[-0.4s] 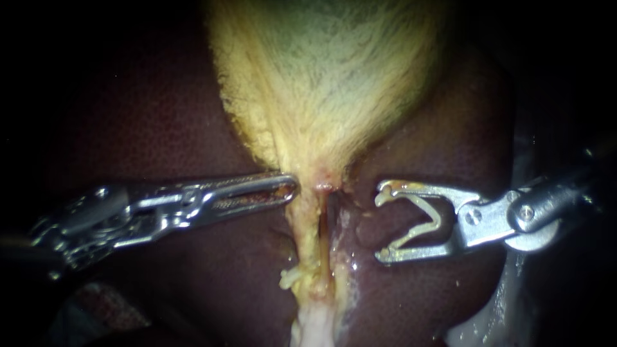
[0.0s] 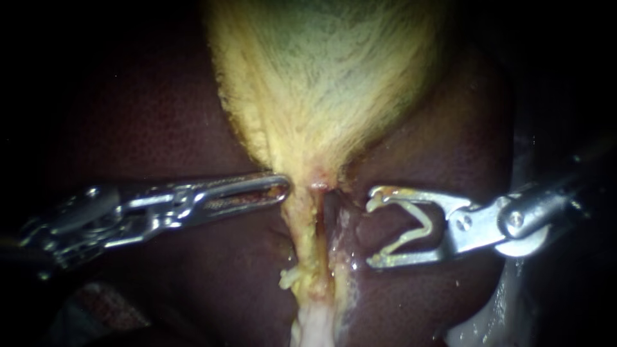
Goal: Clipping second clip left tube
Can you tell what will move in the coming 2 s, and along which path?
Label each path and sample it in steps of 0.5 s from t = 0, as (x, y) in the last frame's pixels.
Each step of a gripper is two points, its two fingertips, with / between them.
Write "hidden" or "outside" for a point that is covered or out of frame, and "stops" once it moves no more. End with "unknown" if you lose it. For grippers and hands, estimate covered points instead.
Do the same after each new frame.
white surgical clip: (401, 228) (320, 266) (319, 252) (300, 264) (284, 272)
left gripper: (289, 184)/(288, 191) (242, 182)/(241, 189) (243, 192)/(242, 199) (250, 187)/(249, 194) (256, 189)/(255, 196)
right gripper: (370, 193)/(368, 263) (292, 237)/(289, 301) (295, 225)/(294, 283) (285, 238)/(274, 294) (260, 251)/(259, 304)

